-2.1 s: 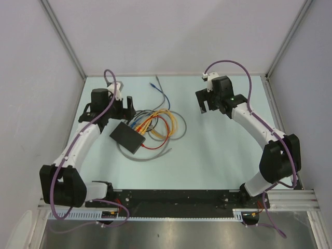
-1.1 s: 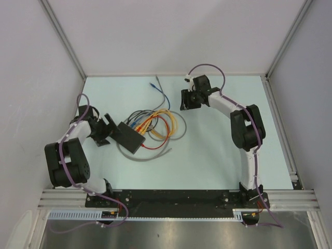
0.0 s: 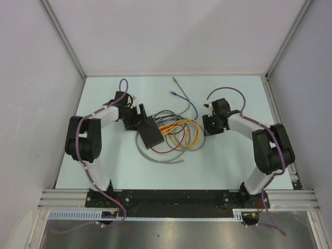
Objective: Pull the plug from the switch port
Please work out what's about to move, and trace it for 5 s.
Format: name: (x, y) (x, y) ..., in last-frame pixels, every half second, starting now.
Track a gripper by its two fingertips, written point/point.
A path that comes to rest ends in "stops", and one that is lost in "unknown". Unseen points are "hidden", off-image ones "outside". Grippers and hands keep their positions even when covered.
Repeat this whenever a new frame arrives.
black network switch: (150, 132) (160, 129) (161, 129) (163, 129) (167, 130) stops
blue cable: (179, 110) (193, 111) (195, 112) (199, 120) (207, 134) stops
black cable: (168, 120) (181, 120) (182, 121) (185, 127) (189, 136) stops
red cable: (170, 139) (179, 139) (179, 139) (178, 143) (174, 149) stops
yellow cable bundle: (183, 132) (193, 134) (193, 136) (193, 142) (190, 153) stops
gray cable bundle: (173, 134) (182, 135) (183, 136) (184, 140) (184, 148) stops
robot's left gripper: (138, 129)/(150, 124) (144, 121)/(157, 117) (142, 124)/(155, 121) (159, 120)/(171, 120) (161, 116)/(173, 116) (160, 115)/(160, 115) (162, 128)/(162, 128) stops
robot's right gripper: (204, 135)/(210, 134) (214, 119)/(225, 119) (198, 118)/(207, 117) (199, 132)/(207, 130) (207, 135)/(219, 133) (195, 115)/(205, 111) (190, 117)/(196, 117) (186, 122)/(189, 123) (182, 124)/(185, 125) (179, 124)/(182, 125) (179, 125)/(180, 125)

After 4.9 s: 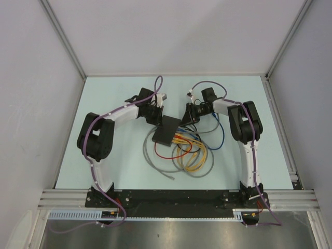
robot's left gripper: (163, 126)/(163, 126) (163, 126)/(163, 126) (162, 134)/(162, 134) (164, 135)/(164, 135) (165, 134)/(165, 134) (165, 134)/(165, 134) (166, 133)/(166, 133) (166, 132)/(166, 132) (164, 132)/(166, 133) (154, 131)/(162, 136) (153, 132)/(161, 137)
robot's right gripper: (179, 125)/(181, 125) (180, 125)/(180, 125) (179, 125)/(180, 125) (180, 125)/(180, 125) (181, 125)/(181, 125) (180, 126)/(180, 125) (182, 124)/(182, 124) (186, 121)/(186, 121) (188, 116)/(193, 113) (184, 127)/(188, 124) (192, 126)/(192, 126)

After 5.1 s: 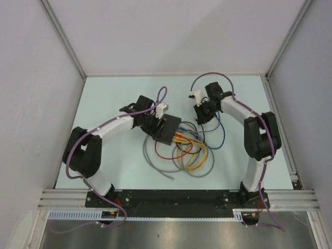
black cable: (193, 136) (200, 132) (196, 131) stops
robot's left gripper: (153, 132)/(162, 137) (155, 132)/(163, 137) (155, 126)/(163, 131) (165, 125)/(165, 125) (164, 132)/(164, 132) (163, 137)/(163, 137) stops
robot's right gripper: (199, 123)/(199, 123) (219, 118)/(219, 117) (207, 111)/(215, 106) (181, 122)/(185, 120) (182, 125)/(185, 125) (181, 127)/(183, 127) (179, 126)/(181, 127) stops

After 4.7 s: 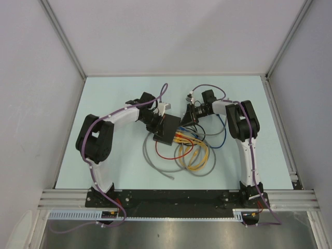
black cable: (194, 131) (194, 131) (194, 131) (194, 131) (194, 131) (194, 131) (195, 131) (195, 131) (198, 131) (201, 131) (201, 131)
robot's right gripper: (179, 125)/(180, 126) (180, 126)/(180, 126) (180, 126)/(181, 127) (180, 126)/(181, 127) (181, 127)/(181, 127) (182, 127)/(182, 127) (184, 128)/(184, 128) (185, 128)/(185, 128) (203, 122)/(203, 122) (224, 122)/(225, 122) (219, 130)/(227, 127)

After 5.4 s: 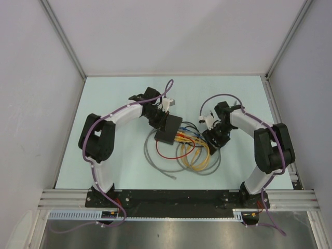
black network switch: (169, 129) (169, 129) (173, 130) (174, 130) (174, 130) (175, 129) stops
blue cable: (212, 132) (213, 130) (216, 128) stops
black cable: (201, 131) (204, 131) (209, 130) (212, 129) stops
red cable: (176, 147) (178, 147) (182, 147) (185, 147) stops
yellow cable bundle: (195, 150) (196, 149) (204, 145) (207, 143) stops
gray cable bundle: (190, 147) (193, 147) (199, 147) (202, 146) stops
robot's left gripper: (165, 131)/(165, 132) (165, 131)/(165, 131) (165, 131)/(165, 131) (164, 130)/(166, 131) (162, 133)/(162, 133) (164, 147)/(164, 147) (160, 132)/(160, 132) (169, 121)/(169, 121) (171, 129)/(171, 129) stops
robot's right gripper: (211, 154)/(217, 149) (219, 155)/(224, 151) (239, 151)/(246, 149) (218, 133)/(224, 128) (204, 113)/(210, 110) (198, 109)/(203, 108) (194, 111)/(199, 111) (191, 119)/(194, 119) (188, 122)/(191, 123) (188, 123)/(190, 124) (187, 124)/(189, 125)

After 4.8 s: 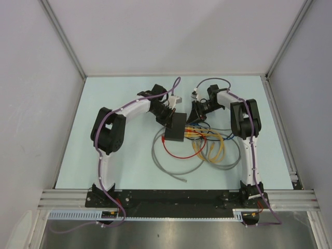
blue cable: (218, 127) (218, 127) (218, 127) (218, 127) (218, 127) (220, 127) (223, 127) (238, 120) (254, 127) stops
robot's left gripper: (172, 129)/(172, 129) (172, 129)/(172, 129) (172, 129)/(172, 129) (173, 129)/(173, 129) (174, 130)/(174, 130) (174, 130)/(174, 130) (174, 130)/(174, 130) (174, 130)/(174, 130) (174, 130)/(174, 130) (176, 123)/(177, 123) (169, 127)/(170, 128)
robot's right gripper: (187, 124)/(189, 125) (187, 125)/(188, 125) (187, 124)/(188, 125) (188, 124)/(189, 125) (188, 124)/(189, 124) (191, 125)/(191, 125) (193, 123)/(193, 123) (218, 103)/(218, 103) (238, 109)/(240, 109) (226, 109)/(234, 107) (229, 135)/(233, 128)

